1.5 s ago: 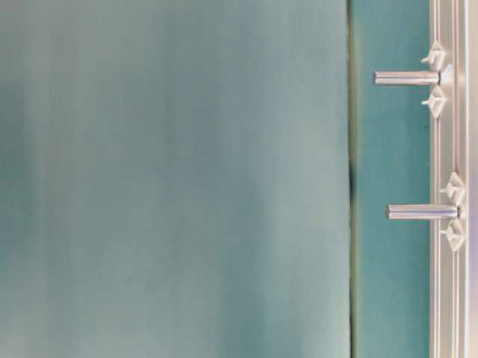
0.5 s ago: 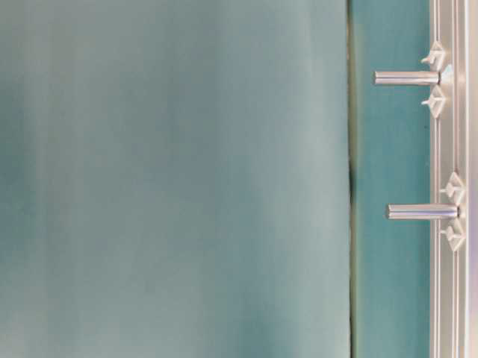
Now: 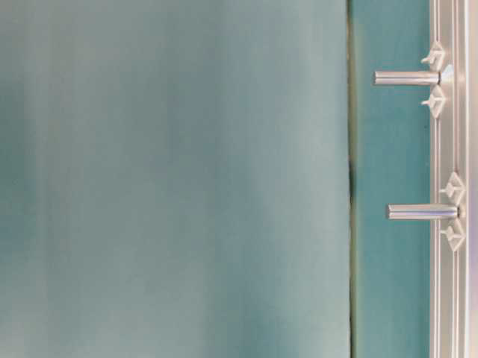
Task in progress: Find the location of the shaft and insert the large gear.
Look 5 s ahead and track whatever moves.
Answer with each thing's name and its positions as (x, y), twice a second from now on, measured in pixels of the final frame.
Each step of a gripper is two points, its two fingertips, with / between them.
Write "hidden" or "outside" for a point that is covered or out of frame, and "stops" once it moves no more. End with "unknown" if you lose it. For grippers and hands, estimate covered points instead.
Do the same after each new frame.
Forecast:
robot's left gripper: outside (343, 347)/(344, 350) (390, 326)/(391, 328) (435, 295)/(438, 296) (473, 285)/(476, 287) outside outside outside outside outside outside

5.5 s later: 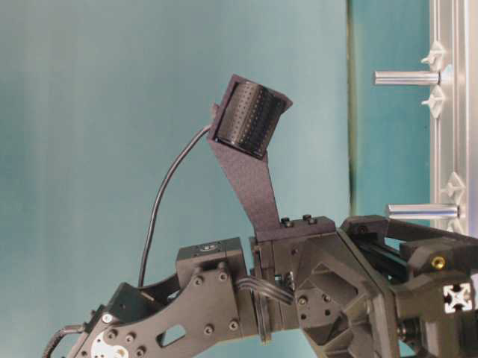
large blue gear: hidden hidden hidden hidden hidden hidden hidden (476, 222) (465, 224) (415, 197) (341, 145)
robot's left gripper: outside outside outside outside outside outside outside outside (429, 205)/outside (355, 169)/(392, 184) (302, 138)/(325, 144)

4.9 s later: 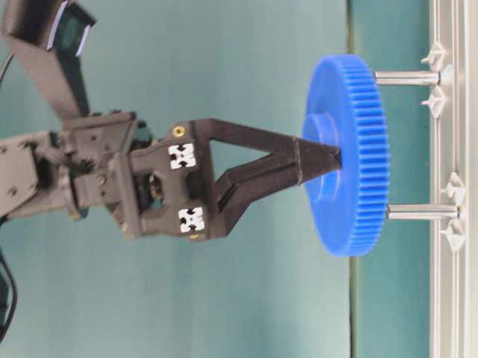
large blue gear: (347, 155) (319, 97) (324, 74) (344, 66) (363, 72) (374, 75) (375, 76) (376, 77) (388, 77) (413, 76) (424, 76)
robot's left gripper: (301, 141)/(325, 146) (270, 88)/(288, 83) (286, 70)/(305, 59) (305, 65)/(327, 54) (328, 69)/(352, 57) (342, 72)/(368, 61) (339, 86)/(364, 76) (338, 88)/(363, 78) (334, 87)/(360, 78) (313, 78)/(340, 66) (315, 77)/(343, 65)

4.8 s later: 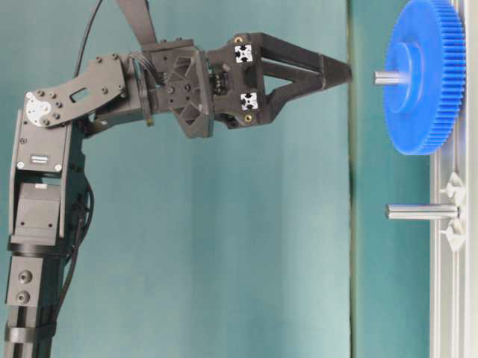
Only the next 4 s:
robot's left gripper: (316, 76)/(344, 65) (316, 77)/(344, 65) (318, 74)/(346, 62) (316, 69)/(344, 56) (293, 64)/(316, 49) (279, 59)/(299, 42) (280, 62)/(300, 46) (281, 66)/(301, 52) (281, 70)/(302, 56)

